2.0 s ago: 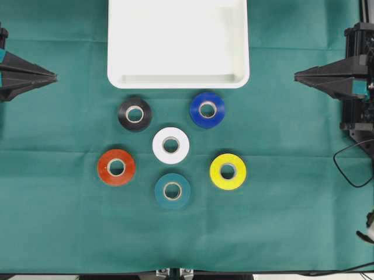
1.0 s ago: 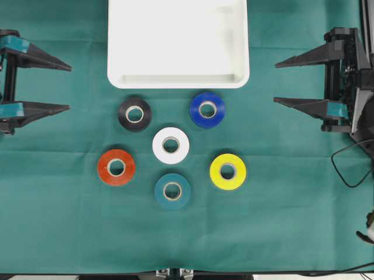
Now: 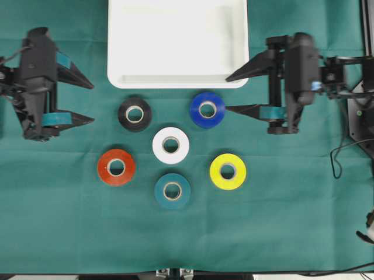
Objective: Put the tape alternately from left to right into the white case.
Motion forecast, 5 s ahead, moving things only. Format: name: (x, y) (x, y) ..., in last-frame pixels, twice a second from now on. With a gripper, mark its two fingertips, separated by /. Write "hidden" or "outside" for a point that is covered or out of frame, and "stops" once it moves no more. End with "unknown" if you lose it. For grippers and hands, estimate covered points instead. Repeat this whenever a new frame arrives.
blue tape roll: (207, 110) (207, 110) (207, 110) (207, 110) (207, 110) (207, 110) (207, 110) (207, 110) (207, 110) (206, 110) (199, 111)
robot's left gripper: (93, 84)/(93, 123) (100, 89)/(101, 127) (102, 89)/(102, 127) (102, 90)/(103, 128) (102, 90)/(103, 128) (102, 91)/(102, 128) stops
robot's right gripper: (229, 110)/(230, 77) (213, 114)/(214, 84) (209, 115)/(211, 85) (210, 122)/(210, 93) (210, 126)/(210, 97) (208, 132)/(209, 104) (208, 133)/(209, 107) (207, 134)/(208, 108) (206, 133)/(207, 108) (206, 126)/(207, 115) (197, 134)/(197, 121)

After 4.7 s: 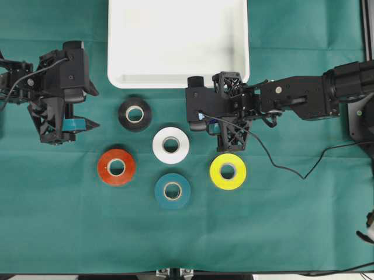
blue tape roll: (205, 110) (195, 112) (185, 84) (182, 70) (179, 57) (178, 50) (180, 52) stops
robot's right gripper: (205, 126)/(206, 115) (195, 131)/(196, 119) (184, 104)/(185, 91) (174, 71)/(176, 59) (173, 66)/(176, 55) (173, 67)/(176, 55) (172, 76)/(179, 46) (171, 76)/(178, 46) (169, 79)/(175, 47) (176, 106)/(178, 73) (196, 135)/(194, 102)

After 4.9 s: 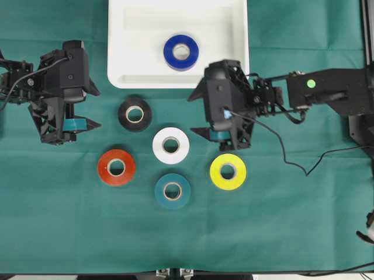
red tape roll: (116, 167) (116, 167) (116, 167) (116, 167) (116, 167) (116, 167) (116, 167) (117, 161) (121, 150) (125, 139) (129, 120)
robot's left gripper: (100, 91)/(101, 128) (100, 91)/(102, 128) (98, 108)/(102, 143) (107, 126)/(113, 160) (111, 134)/(117, 167) (112, 136)/(119, 168) (114, 137)/(121, 168) (117, 151)/(118, 154) (119, 152)/(120, 155) (119, 146)/(119, 149) (129, 106)/(130, 109)
robot's right gripper: (192, 131)/(191, 98) (202, 138)/(200, 105) (202, 139)/(199, 105) (205, 139)/(202, 106) stops

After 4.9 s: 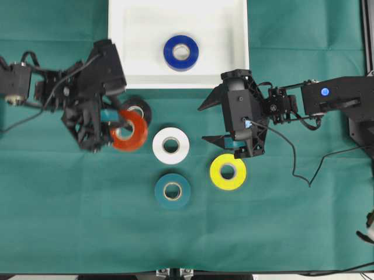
red tape roll: (128, 131) (132, 80) (133, 45) (139, 28) (143, 21) (142, 24) stops
robot's left gripper: (127, 116)/(127, 119) (131, 63)/(132, 66) (131, 27)/(132, 30) (138, 11)/(139, 13) (142, 5)/(143, 7) outside/(148, 23) outside/(147, 22) (138, 11)/(147, 45) (137, 61)/(138, 96) (135, 93)/(131, 128) (135, 94)/(131, 128)

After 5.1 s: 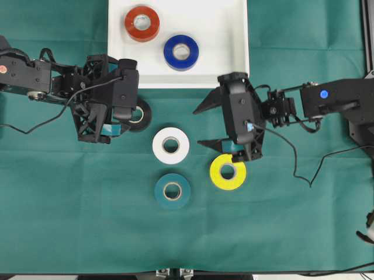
robot's right gripper: (200, 144)/(197, 111) (202, 175)/(194, 140) (198, 186)/(189, 153) (185, 186)/(177, 158) (170, 196)/(162, 168) (170, 194)/(162, 167) (170, 194)/(162, 167) (168, 191)/(161, 165) (166, 184)/(162, 171) (164, 183)/(161, 173) (160, 183)/(157, 172)

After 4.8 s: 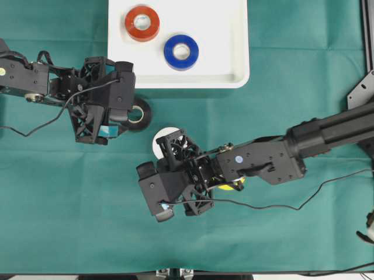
teal tape roll: hidden hidden hidden (193, 90) (204, 51) (214, 46) (218, 51) stops
robot's right gripper: (161, 183)/(158, 172) (162, 182)/(159, 170) (175, 137)/(173, 125) (191, 80)/(192, 68) (205, 39)/(208, 28) (215, 39)/(219, 28) (219, 43)/(222, 33) (220, 44)/(223, 34) (217, 52)/(226, 27) (214, 47)/(224, 20) (206, 71)/(211, 41)

